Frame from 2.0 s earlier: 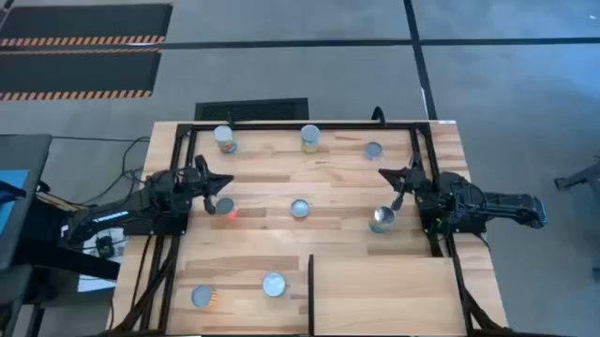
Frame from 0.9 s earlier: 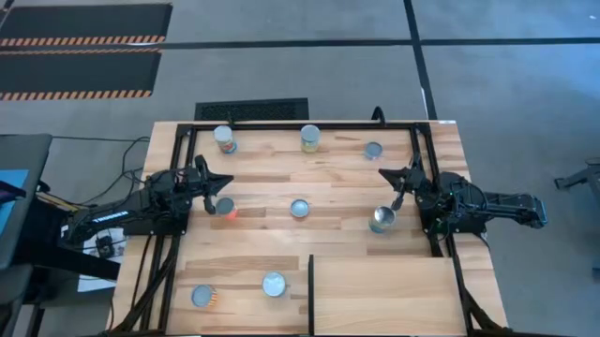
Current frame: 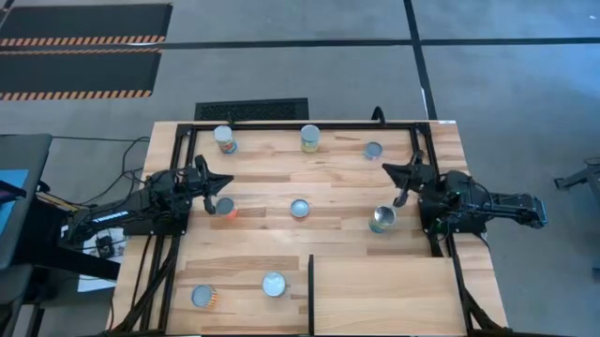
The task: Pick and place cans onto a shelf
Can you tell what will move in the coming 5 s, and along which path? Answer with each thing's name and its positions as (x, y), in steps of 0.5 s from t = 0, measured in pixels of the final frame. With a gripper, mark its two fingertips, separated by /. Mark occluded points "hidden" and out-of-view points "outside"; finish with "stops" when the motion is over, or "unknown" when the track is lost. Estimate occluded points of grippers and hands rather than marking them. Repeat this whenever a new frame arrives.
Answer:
robot's right gripper: (383, 164)/(383, 162) (387, 155)/(387, 155) (362, 158)/(362, 157) (324, 156)/(324, 156) (313, 141)/(313, 140) (317, 128)/(317, 127) (312, 122)/(312, 121) (333, 147)/(333, 147) (367, 208)/(368, 206) (375, 216)/(383, 209) (376, 219)/(378, 217)

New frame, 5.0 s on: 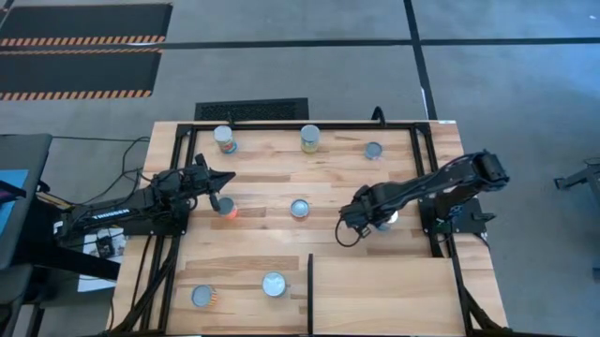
teal-labelled can: (384, 218) (382, 223) (367, 234) (371, 271) hidden hidden hidden hidden hidden (375, 286) (380, 289)
robot's right gripper: (376, 219)/(378, 217) (381, 219)/(381, 219) (374, 230)/(374, 230) (377, 261)/(377, 261) (389, 293)/(389, 293) (385, 294)/(391, 289) (390, 297)/(393, 294) (374, 276)/(374, 276) (364, 270)/(365, 270) (345, 282)/(345, 281) (360, 293)/(360, 292)

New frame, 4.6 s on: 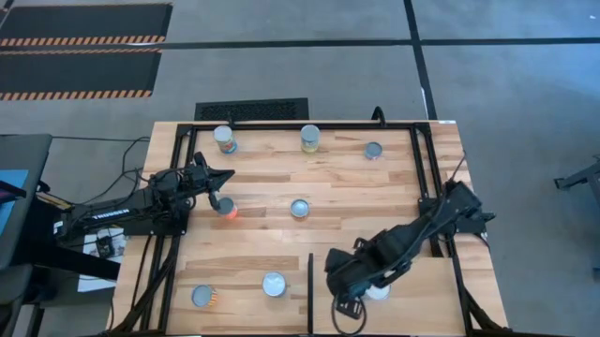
teal-labelled can: (375, 286) (381, 289) (386, 292) (393, 296) (401, 302) (406, 304) (411, 307) stops
robot's right gripper: (347, 286)/(347, 285) (359, 297)/(359, 296) (345, 313)/(346, 312) (357, 316)/(357, 315) (375, 324)/(375, 323) (384, 314)/(384, 314) (395, 318)/(395, 318) (402, 325)/(402, 324) (407, 333)/(407, 333) (396, 333)/(397, 333) (371, 295)/(371, 295)

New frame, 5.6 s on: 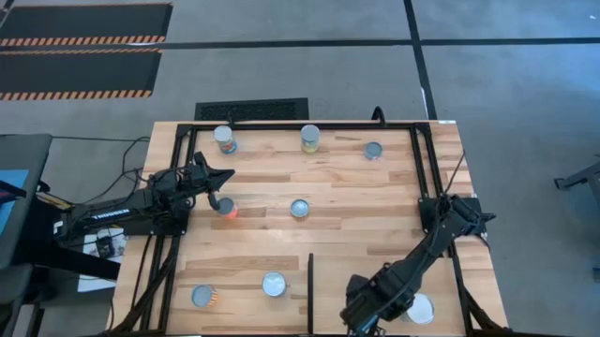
teal-labelled can: (413, 308) (413, 308) (413, 308) (416, 310) (418, 311) (422, 315) (427, 318) (431, 320) stops
robot's left gripper: (235, 172)/(235, 172) (235, 172)/(235, 172) (235, 171)/(235, 171) (235, 171)/(235, 171) (235, 171)/(235, 171) (235, 171)/(235, 171) (235, 171)/(235, 171) (235, 171)/(235, 171) (235, 171)/(235, 171) (240, 171)/(240, 171) (255, 163)/(255, 163)
robot's right gripper: (384, 305)/(384, 305) (357, 265)/(357, 264) (375, 258)/(375, 258) (386, 288)/(386, 288) (401, 303)/(401, 303) (394, 309)/(394, 309) (398, 319)/(398, 319) (412, 316)/(412, 316) (373, 265)/(373, 265) (338, 219)/(338, 219) (341, 186)/(341, 186)

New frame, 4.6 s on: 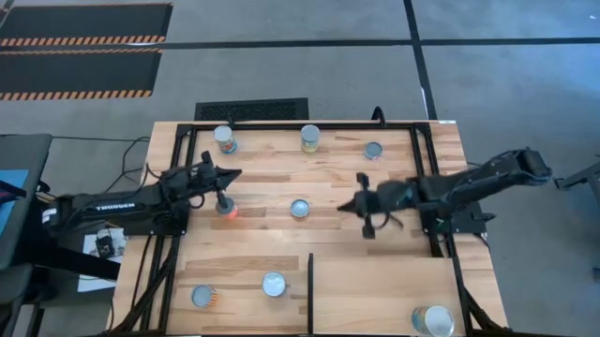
robot's left gripper: (242, 171)/(242, 171) (259, 164)/(259, 164) (268, 166)/(268, 166) (268, 168)/(268, 168) (269, 170)/(269, 170) (274, 165)/(274, 165) (247, 141)/(248, 142) (240, 128)/(244, 135) (294, 139)/(294, 140) (306, 135)/(305, 144) (304, 139)/(304, 140)
robot's right gripper: (337, 208)/(337, 208) (343, 182)/(343, 182) (365, 163)/(367, 160) (364, 157)/(371, 151) (361, 159)/(362, 157) (337, 180)/(338, 180) (329, 195)/(329, 195) (332, 193)/(332, 192) (346, 178)/(346, 178) stops

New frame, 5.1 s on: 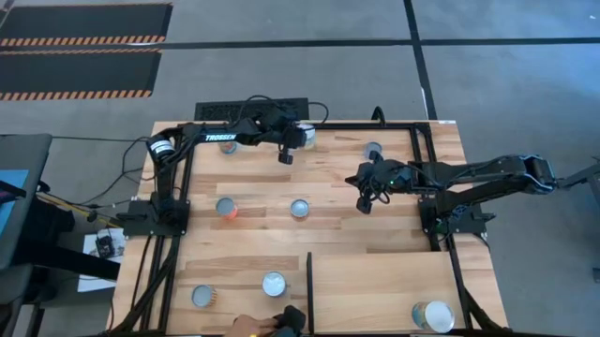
yellow-labelled can: (306, 137) (314, 158) (323, 178) (338, 208) (357, 244) (354, 257) (352, 269) (350, 278) stops
robot's left gripper: (304, 139)/(304, 140) (293, 137)/(293, 137) (307, 183)/(307, 183) (331, 196)/(331, 196) (356, 253)/(356, 253) (352, 270)/(352, 270) (352, 288)/(352, 288) (353, 290)/(352, 294) (346, 248)/(346, 248) (343, 254)/(343, 254) (304, 238)/(304, 238)
robot's right gripper: (345, 180)/(345, 180) (352, 175)/(352, 175) (355, 170)/(355, 170) (356, 160)/(356, 159) (357, 165)/(357, 164) (357, 168)/(358, 167) (356, 174)/(356, 173) (356, 175)/(356, 174) (360, 197)/(360, 196) (358, 250)/(358, 249) (355, 273)/(355, 272)

